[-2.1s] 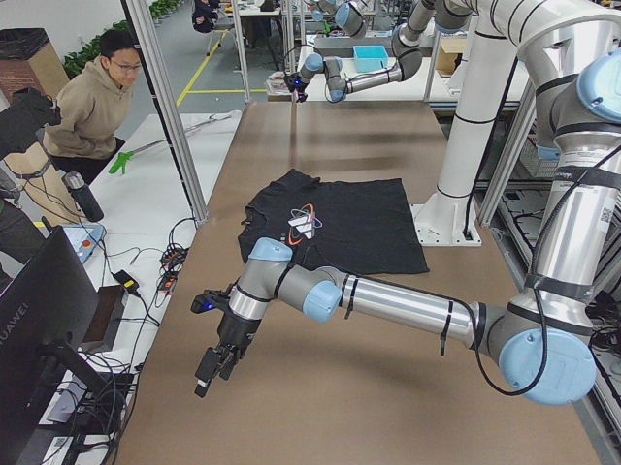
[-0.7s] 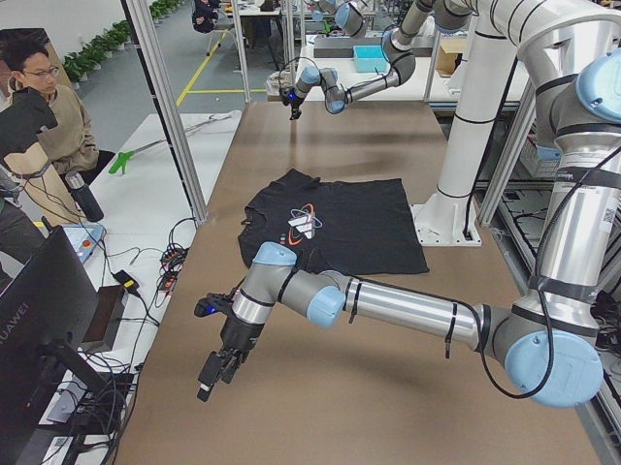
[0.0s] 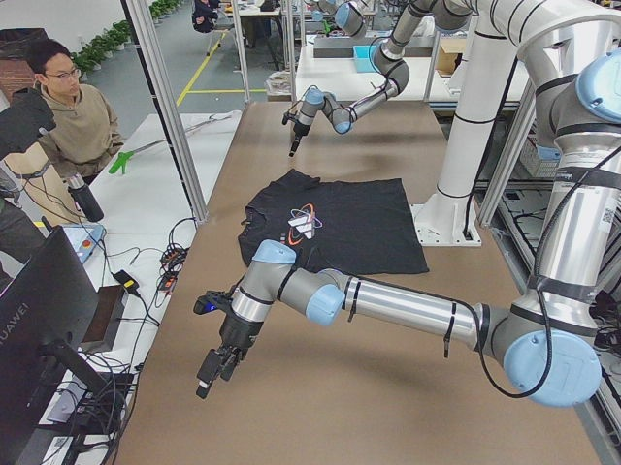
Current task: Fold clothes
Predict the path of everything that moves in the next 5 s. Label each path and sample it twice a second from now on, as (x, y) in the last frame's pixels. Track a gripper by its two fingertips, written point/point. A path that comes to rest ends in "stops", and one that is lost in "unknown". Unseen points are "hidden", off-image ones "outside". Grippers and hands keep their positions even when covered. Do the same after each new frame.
left gripper: (201, 397)/(225, 380) (201, 397)/(225, 380) (201, 397)/(225, 380) (201, 398)/(226, 380) (202, 398)/(226, 381) (202, 398)/(226, 381) (202, 398)/(226, 380) (205, 388)/(224, 374) (210, 372)/(220, 364) (213, 359)/(217, 355) (213, 354)/(217, 351)
right gripper: (290, 157)/(293, 155) (290, 164)/(293, 162) (290, 170)/(293, 169) (292, 170)/(294, 169) (293, 169)/(295, 168) (294, 167)/(296, 166) (294, 174)/(296, 173) (295, 179)/(297, 178) (298, 180)/(300, 179) (302, 182)/(303, 181) (310, 184)/(312, 183)

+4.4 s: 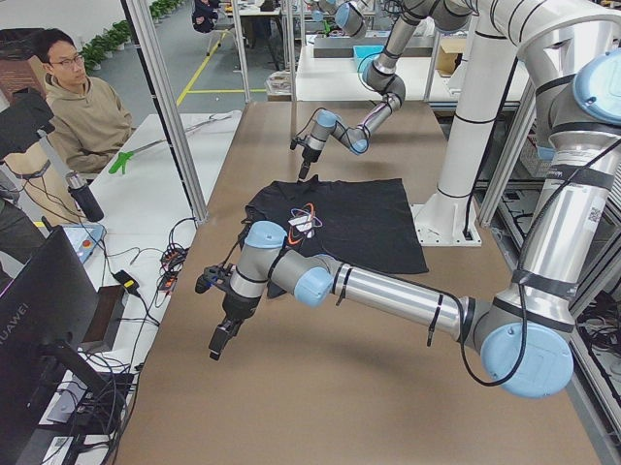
left gripper: (213, 359)/(217, 356) (213, 355)/(217, 352) (213, 351)/(217, 348) (215, 344)/(217, 341) (222, 316)/(225, 314) (234, 307)/(237, 304) (247, 305)/(251, 301) (260, 303)/(266, 298) (267, 302)/(272, 299) (264, 295)/(266, 293) (253, 277)/(256, 275)
right gripper: (300, 181)/(302, 180) (308, 184)/(310, 183) (316, 186)/(318, 185) (322, 186)/(324, 185) (316, 176)/(319, 174) (313, 173)/(316, 171) stops

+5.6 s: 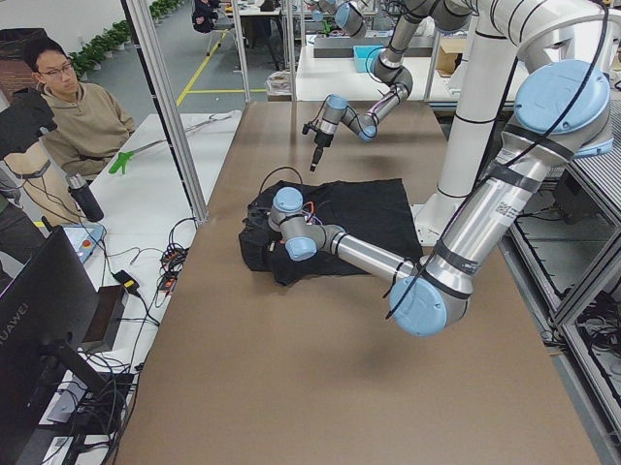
left gripper: (269, 252)/(272, 250) (273, 247)/(276, 245) (277, 243)/(280, 240) (281, 239)/(285, 235) (309, 241)/(313, 237) (339, 244)/(343, 240) (354, 244)/(359, 240) (356, 242)/(361, 238) (356, 243)/(361, 239) (357, 244)/(362, 241) (362, 250)/(367, 246)
right gripper: (310, 171)/(313, 170) (311, 171)/(314, 170) (312, 171)/(315, 170) (313, 171)/(316, 170) (333, 174)/(336, 172) (355, 176)/(358, 174) (377, 177)/(380, 175) (398, 177)/(401, 175) stops

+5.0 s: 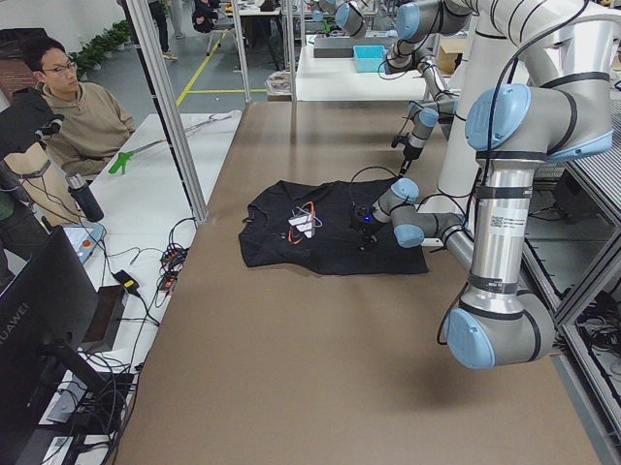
black T-shirt: (334, 228) (334, 227) (335, 227) (335, 227) (335, 227) (335, 226) (336, 224) (340, 220) (349, 214) (337, 219) (324, 221)
left gripper: (361, 250)/(366, 246) (396, 262)/(400, 257) (428, 272)/(430, 267) (428, 272)/(429, 269) (428, 271)/(429, 269) (426, 267)/(427, 264) (424, 258)/(425, 255) (422, 246)/(423, 243) (422, 241)/(423, 238) (387, 240)/(388, 237) (352, 240)/(354, 237)
right gripper: (399, 176)/(401, 175) (399, 175)/(401, 174) (399, 174)/(401, 173) (399, 174)/(401, 173) (399, 174)/(401, 173) (398, 173)/(400, 172) (399, 163)/(401, 162) (402, 147)/(404, 146) (407, 137)/(409, 136) (379, 144)/(381, 143) (350, 147)/(352, 146)

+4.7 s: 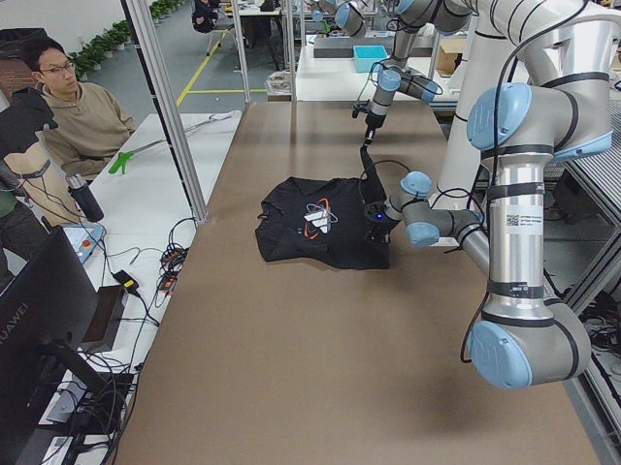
black T-shirt: (330, 222) (319, 220) (309, 218) (305, 217) stops
left gripper: (368, 240)/(370, 237) (337, 239)/(339, 236) (307, 239)/(309, 236) (288, 246)/(290, 243) (269, 254)/(271, 251) stops
right gripper: (364, 147)/(366, 146) (336, 147)/(338, 146) (309, 148)/(311, 147) (296, 157)/(298, 156) (283, 166)/(285, 165) (295, 169)/(298, 168) (309, 171)/(311, 170) (322, 173)/(325, 172) (328, 174)/(331, 173) (331, 174)/(333, 173) (333, 172)/(335, 171)

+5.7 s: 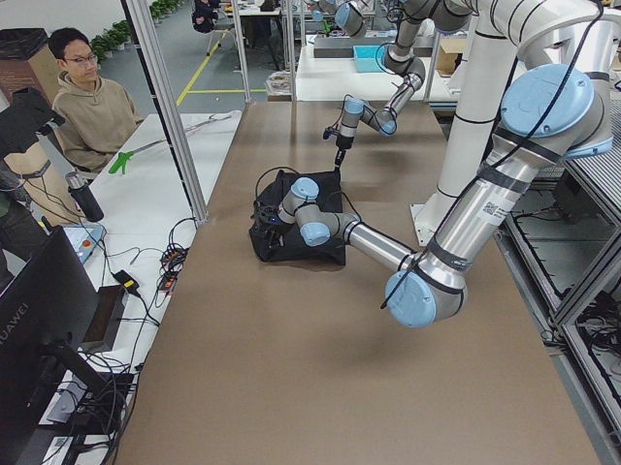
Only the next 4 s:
black T-shirt: (300, 217) (313, 214) (326, 213) (340, 214) stops
left gripper: (268, 251)/(271, 248) (266, 249)/(269, 246) (275, 247)/(278, 245) (291, 246)/(295, 243) (313, 251)/(318, 249) (337, 259)/(344, 257) (340, 270)/(346, 269) (329, 268)/(335, 267) (316, 262)/(321, 261)
right gripper: (336, 170)/(338, 169) (358, 163)/(360, 163) (369, 166)/(371, 166) (371, 174)/(374, 174) (366, 178)/(370, 178) (358, 179)/(363, 178) stops

